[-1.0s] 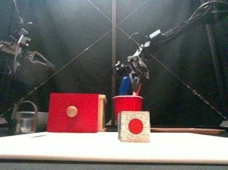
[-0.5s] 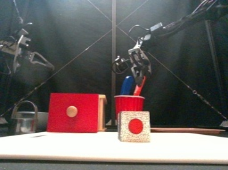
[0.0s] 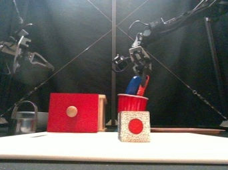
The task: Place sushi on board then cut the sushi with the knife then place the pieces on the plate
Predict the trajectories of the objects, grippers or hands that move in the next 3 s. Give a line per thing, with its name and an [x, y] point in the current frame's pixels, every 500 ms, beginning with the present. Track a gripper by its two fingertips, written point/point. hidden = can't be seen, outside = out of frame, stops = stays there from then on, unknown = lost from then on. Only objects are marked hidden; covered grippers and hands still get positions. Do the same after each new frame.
red plastic knife: [138, 100] [136, 92] [138, 79] [147, 66] [141, 59] [134, 56] [131, 58]
blue plastic utensil: [128, 99] [121, 100] [120, 103] stops
left gripper: [54, 70]/[52, 68] [53, 70]/[52, 69] [54, 69]/[53, 67] [56, 65]/[54, 63] [64, 50]/[61, 50] [69, 39]/[65, 41] [82, 41]/[84, 52]
right gripper: [143, 86]/[144, 84] [139, 76]/[141, 73] [143, 61]/[145, 59] [156, 49]/[159, 47] [160, 45]/[163, 46] [161, 46]/[164, 48] [159, 48]/[163, 50]

